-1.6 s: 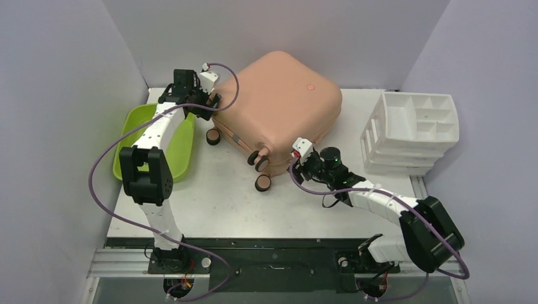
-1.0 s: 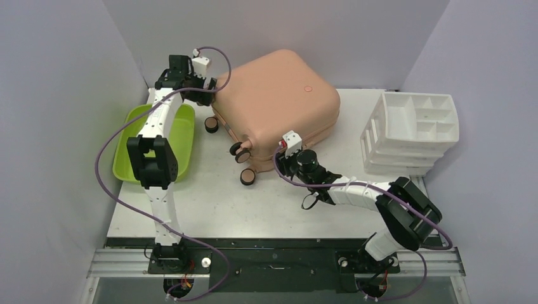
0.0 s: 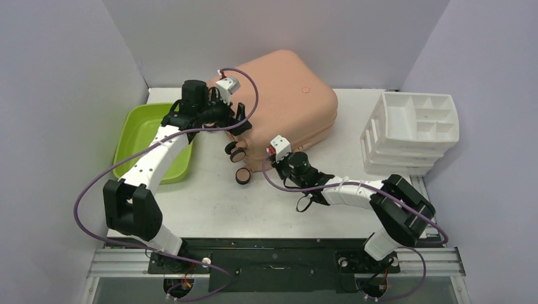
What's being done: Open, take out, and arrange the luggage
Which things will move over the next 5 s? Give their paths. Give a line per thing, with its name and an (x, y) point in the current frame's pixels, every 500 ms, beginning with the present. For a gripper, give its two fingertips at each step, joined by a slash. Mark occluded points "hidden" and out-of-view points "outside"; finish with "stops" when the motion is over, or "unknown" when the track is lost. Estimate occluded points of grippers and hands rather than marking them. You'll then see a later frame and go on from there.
robot's left gripper: (236, 114)/(252, 126) (238, 115)/(254, 129) (239, 115)/(255, 129) (241, 118)/(256, 133) (238, 128)/(253, 145) (223, 126)/(239, 141) (211, 123)/(227, 128) (213, 117)/(229, 121) (207, 95)/(227, 99) (207, 94)/(226, 98) (207, 101)/(227, 110)
robot's right gripper: (273, 160)/(275, 158) (301, 149)/(303, 148) (323, 135)/(326, 135) (330, 129)/(337, 129) (331, 83)/(351, 82) (319, 68)/(335, 70) (311, 80)/(322, 81) (317, 91)/(328, 90) (305, 106)/(315, 101) (293, 122)/(303, 116) (315, 92)/(330, 92)

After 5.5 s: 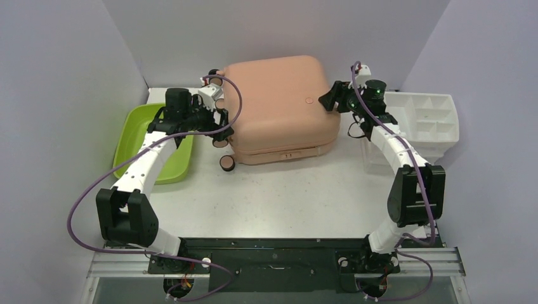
pink hard-shell suitcase: (279, 109) (277, 110) (277, 110) (277, 110) (276, 108) (273, 105) stops
robot's left gripper: (215, 120)/(234, 131) (203, 106)/(224, 116) (208, 115)/(223, 132) (219, 127)/(225, 137) (216, 124)/(223, 133) (199, 109)/(206, 114) (181, 111)/(187, 114) (183, 105)/(192, 110) (189, 108)/(197, 112) stops
robot's right gripper: (318, 101)/(331, 99) (282, 125)/(291, 118) (304, 133)/(316, 128) (321, 158)/(335, 145) (323, 168)/(336, 155) (304, 175)/(317, 162) (285, 157)/(300, 151) (286, 154)/(297, 151) (293, 151)/(298, 150) (295, 151)/(298, 150) (313, 151)/(315, 151)

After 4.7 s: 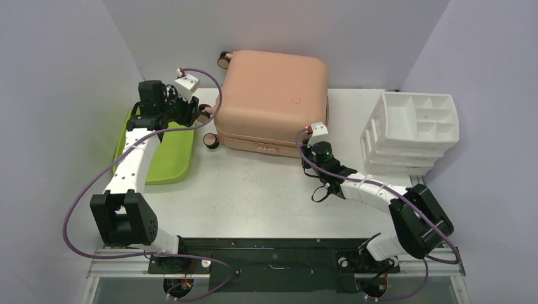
pink hard-shell suitcase: (270, 102) (274, 103) (278, 103) stops
robot's left gripper: (190, 108)/(199, 113) (191, 104)/(200, 110) (233, 125)/(239, 136) (221, 117)/(229, 128) (217, 117)/(222, 126) (223, 118)/(225, 124) (228, 116)/(231, 127) (231, 118)/(231, 120) (230, 118)/(233, 130) (230, 118)/(231, 123) (228, 118)/(229, 123)
robot's right gripper: (303, 151)/(305, 151) (322, 149)/(325, 149) (328, 146)/(330, 146) (331, 144)/(333, 144) (331, 144)/(334, 144) (333, 143)/(336, 143) (334, 142)/(336, 143) (334, 142)/(337, 143) (337, 140)/(339, 141) (336, 139)/(340, 140) (327, 134)/(336, 133)

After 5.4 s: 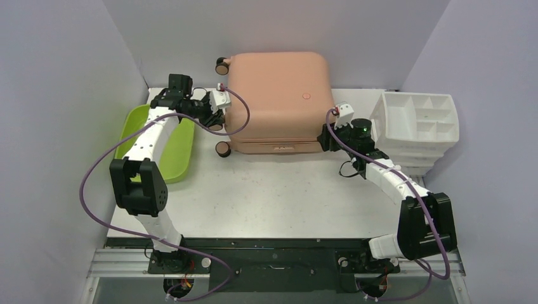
robot's left gripper: (222, 116)/(224, 121) (212, 109)/(214, 113) (206, 105)/(209, 110) (198, 104)/(205, 111) (227, 103)/(238, 121) (249, 116)/(258, 135) (252, 133)/(259, 150) (252, 134)/(259, 150) (251, 132)/(258, 145) (250, 131)/(256, 142) (243, 136)/(249, 145)
robot's right gripper: (318, 138)/(329, 134) (313, 148)/(322, 143) (307, 147)/(314, 143) (304, 152)/(315, 147) (305, 151)/(315, 149) (310, 147)/(312, 147) (324, 142)/(327, 142) (331, 138)/(334, 139) (333, 135)/(336, 136) (337, 130)/(339, 131) (339, 121)/(341, 122)

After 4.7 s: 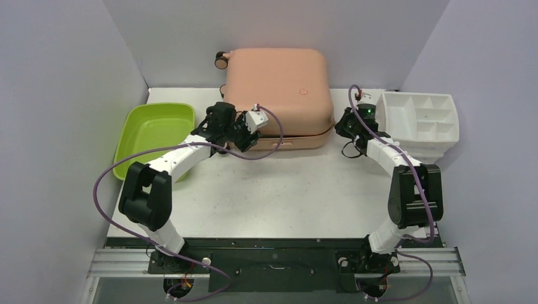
pink hard-shell suitcase: (277, 99) (277, 99) (277, 99) (277, 99) (277, 99) (277, 99) (276, 100) (274, 100) (270, 106) (266, 112) (266, 114)
robot's left gripper: (249, 132)/(255, 142) (243, 136)/(249, 145) (243, 137)/(247, 145) (235, 135)/(240, 144) (217, 120)/(231, 137) (214, 112)/(232, 130) (203, 114)/(223, 131) (196, 119)/(216, 135) (193, 118)/(214, 134) (198, 120)/(217, 136) (205, 120)/(223, 136)
robot's right gripper: (338, 127)/(340, 127) (338, 120)/(341, 121) (337, 115)/(340, 116) (334, 110)/(338, 110) (343, 92)/(353, 94) (340, 103)/(345, 104) (331, 116)/(335, 116) (330, 117)/(332, 118) (321, 135)/(323, 135) (299, 162)/(306, 159) (320, 151)/(326, 142)

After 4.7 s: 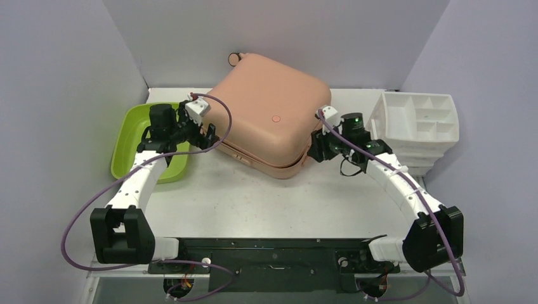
robot's left gripper: (200, 122)/(219, 137) (209, 121)/(226, 137) (212, 120)/(228, 138) (215, 123)/(231, 142) (217, 125)/(232, 144) (242, 113)/(256, 136) (277, 102)/(292, 123) (283, 116)/(291, 128) (280, 121)/(288, 145) (284, 135)/(278, 161) (279, 170)/(271, 192)
robot's right gripper: (308, 153)/(316, 148) (317, 156)/(322, 146) (310, 152)/(312, 146) (316, 143)/(318, 141) (326, 128)/(328, 126) (326, 126)/(328, 125) (325, 127)/(327, 126) (327, 123)/(329, 123) (328, 119)/(330, 119) stops

